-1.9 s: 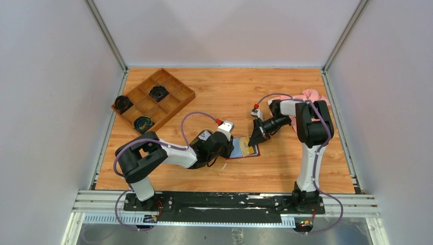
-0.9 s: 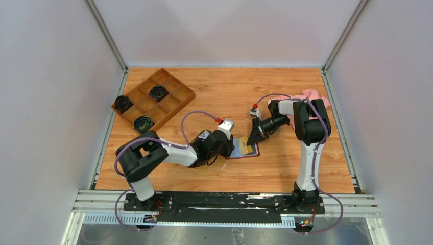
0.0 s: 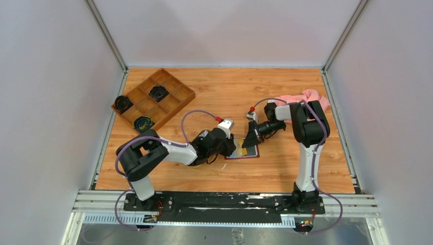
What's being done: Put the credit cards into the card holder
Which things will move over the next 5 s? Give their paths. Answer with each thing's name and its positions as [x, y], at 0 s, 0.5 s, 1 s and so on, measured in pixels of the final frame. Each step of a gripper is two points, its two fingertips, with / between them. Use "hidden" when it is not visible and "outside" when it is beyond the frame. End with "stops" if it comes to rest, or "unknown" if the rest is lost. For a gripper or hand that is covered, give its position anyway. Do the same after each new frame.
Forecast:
robot's left gripper: [232, 146]/[236, 147] [231, 141]/[236, 144] [224, 151]/[229, 153] [223, 156]/[228, 157] [223, 157]/[228, 158] [223, 155]/[229, 156] [224, 156]/[229, 158] [225, 156]/[230, 158] [225, 150]/[230, 152] [214, 151]/[225, 156] [214, 158]/[225, 159]
robot's right gripper: [242, 147]/[242, 147] [241, 147]/[242, 148] [238, 151]/[241, 149] [238, 153]/[242, 149] [236, 156]/[240, 151] [238, 153]/[240, 150] [237, 154]/[240, 152] [238, 153]/[240, 150] [245, 141]/[247, 137] [253, 136]/[255, 133] [253, 141]/[255, 139]

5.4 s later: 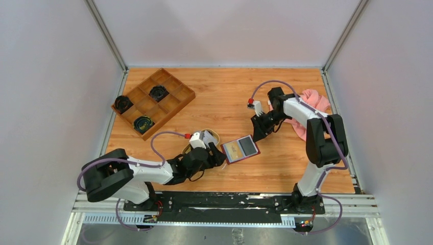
robot's left gripper: [215, 157]/[226, 155] [217, 154]/[225, 151] [216, 153]/[226, 152] [211, 151]/[225, 152] [207, 154]/[221, 154] [211, 155]/[225, 153] [211, 149]/[222, 149] [216, 157]/[228, 157] [217, 152]/[224, 151] [220, 149]/[220, 149] [225, 145]/[225, 145]
robot's right gripper: [253, 141]/[255, 139] [254, 141]/[255, 139] [254, 138]/[256, 136] [258, 126]/[265, 115] [252, 142]/[258, 136] [252, 145]/[258, 142] [252, 146]/[257, 142] [252, 146]/[257, 143] [252, 147]/[257, 144] [251, 148]/[256, 146] [255, 143]/[259, 142]

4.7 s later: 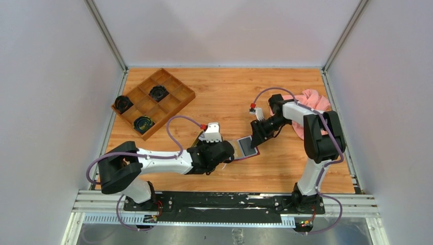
red card holder: [242, 149] [245, 148] [257, 149] [263, 149] [253, 147] stops
robot's left gripper: [222, 147]/[222, 147] [231, 141]/[231, 141] [247, 138]/[247, 138] [253, 137]/[253, 137] [242, 134]/[242, 134] [247, 131]/[247, 131] [256, 138]/[256, 138] [261, 146]/[262, 146] [259, 146]/[269, 149] [267, 146]/[276, 152] [242, 138]/[256, 147]
robot's right gripper: [251, 147]/[255, 145] [254, 143]/[259, 142] [258, 141]/[260, 141] [260, 140]/[261, 139] [264, 139]/[264, 139] [262, 145]/[263, 145] [259, 146]/[260, 147] [259, 146]/[260, 146] [266, 137]/[267, 137] [256, 136]/[257, 136] [257, 143]/[258, 143]

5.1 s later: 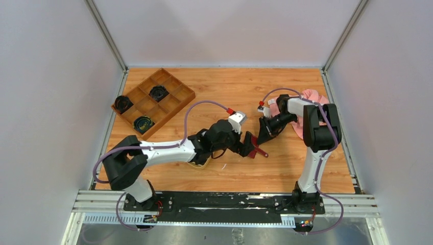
red card holder: [251, 146] [251, 146] [251, 146] [250, 145] [248, 140] [245, 147] [244, 153] [244, 155] stops
robot's left gripper: [241, 138]/[254, 147] [239, 141]/[251, 146] [244, 144]/[253, 147] [250, 145]/[251, 145] [244, 138]/[244, 138] [239, 146]/[239, 148] [242, 152]/[242, 153] [241, 151]/[237, 163] [228, 135]/[239, 155] [223, 150]/[233, 163] [224, 148]/[233, 158]
robot's right gripper: [257, 143]/[258, 144] [258, 144]/[259, 144] [258, 144]/[259, 144] [258, 145]/[259, 145] [260, 132]/[262, 125] [260, 146]/[260, 131] [260, 140]/[262, 131] [260, 139]/[263, 134] [252, 136]/[255, 129] [245, 138]/[247, 134] [245, 140]/[245, 139]

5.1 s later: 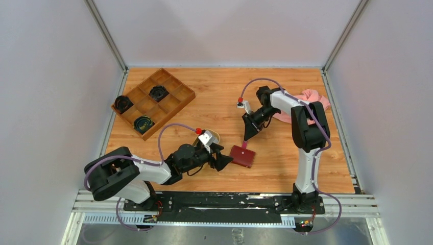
robot's left gripper: [224, 148]/[233, 158] [225, 148]/[233, 158] [225, 149]/[234, 159] [226, 150]/[234, 159] [226, 150]/[234, 159] [230, 151]/[235, 157] [238, 154]/[238, 154] stops
robot's right gripper: [244, 140]/[245, 139] [244, 142]/[245, 141] [245, 142]/[245, 142] [245, 142]/[246, 141] [246, 141]/[246, 141] [246, 141]/[246, 141] [246, 144]/[246, 144] [245, 146]/[245, 146] [244, 149]/[244, 149] stops

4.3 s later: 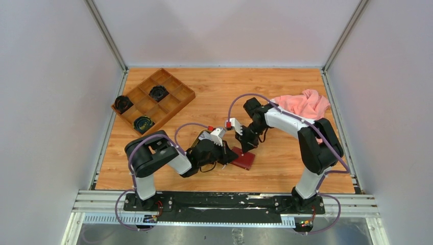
robot's right gripper: [243, 152]/[243, 152] [244, 152]/[244, 152] [243, 155]/[243, 155] [243, 156]/[243, 156] [242, 156]/[242, 156] [241, 158]/[241, 158] [240, 159]/[240, 159] stops

